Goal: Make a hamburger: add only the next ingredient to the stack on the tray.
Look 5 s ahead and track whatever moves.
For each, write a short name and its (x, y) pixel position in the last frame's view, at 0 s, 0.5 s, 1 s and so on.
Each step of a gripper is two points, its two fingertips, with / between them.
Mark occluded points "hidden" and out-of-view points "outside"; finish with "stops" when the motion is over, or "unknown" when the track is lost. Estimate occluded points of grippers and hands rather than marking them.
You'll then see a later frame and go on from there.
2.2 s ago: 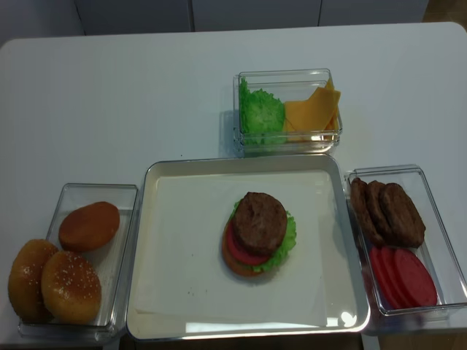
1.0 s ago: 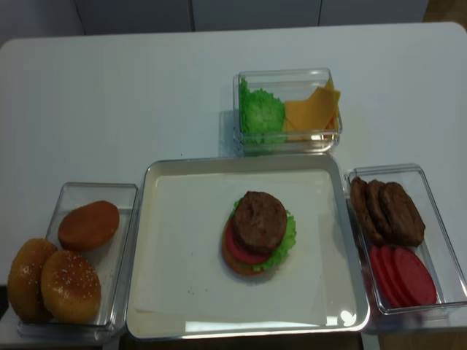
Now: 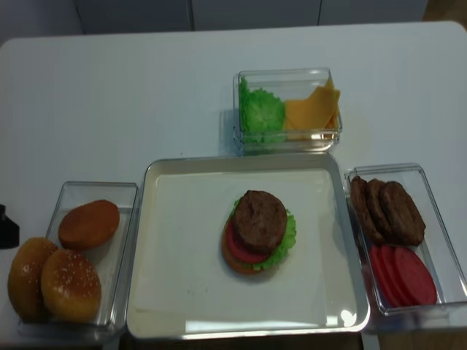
sesame top bun: (34, 281) (34, 281) (34, 281) (34, 280) (34, 273) (28, 215) (34, 148) (112, 163) (181, 194) (233, 205) (262, 196)
sesame top bun: (71, 287) (71, 287) (71, 287) (71, 287) (70, 288) (73, 284) (84, 276) (85, 285) (82, 289) stops
black robot gripper: (18, 236)/(0, 245) (26, 259)/(3, 265) (33, 269)/(9, 275) (33, 265)/(13, 271) (32, 259)/(17, 263) (24, 202)/(9, 208) (26, 136)/(11, 143) (104, 151)/(89, 157) (175, 183)/(160, 187) (227, 192)/(214, 197) (254, 181)/(242, 187)

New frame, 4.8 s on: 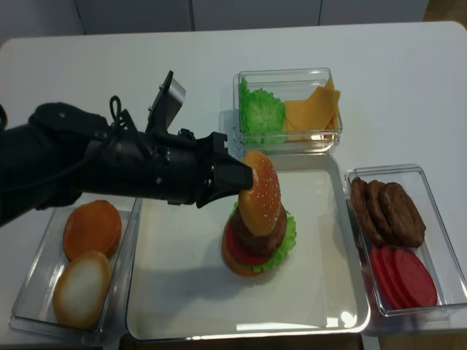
sesame top bun: (259, 193) (269, 203) (270, 206) (272, 203) (271, 199) (268, 199) (265, 204) (265, 203) (266, 199) (267, 199) (268, 203)
black robot gripper: (251, 178)/(239, 184) (260, 187)/(249, 193) (262, 189)/(250, 196) (263, 186)/(251, 193) (262, 182)/(250, 190) (258, 183)/(246, 191) (256, 188)/(244, 195) (256, 186)/(244, 194) (256, 182)/(245, 190) (257, 182)/(245, 190) (258, 186)/(246, 194)

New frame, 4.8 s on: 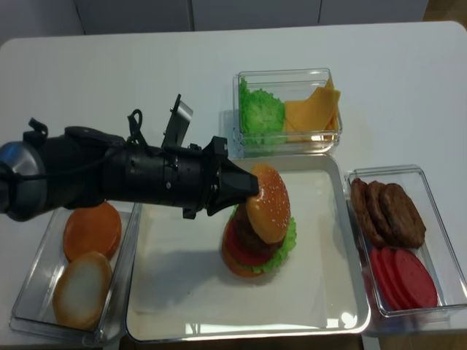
sesame top bun: (268, 203) (268, 203) (269, 203) (264, 206) (261, 211) (259, 218) (256, 224) stops
black robot gripper: (258, 186)/(246, 194) (258, 186)/(247, 194) (260, 184)/(247, 198) (255, 184)/(239, 203) (249, 191)/(230, 209) (243, 201)/(219, 217) (237, 210)/(209, 224) (160, 230)/(135, 245) (83, 251)/(62, 267) outside outside

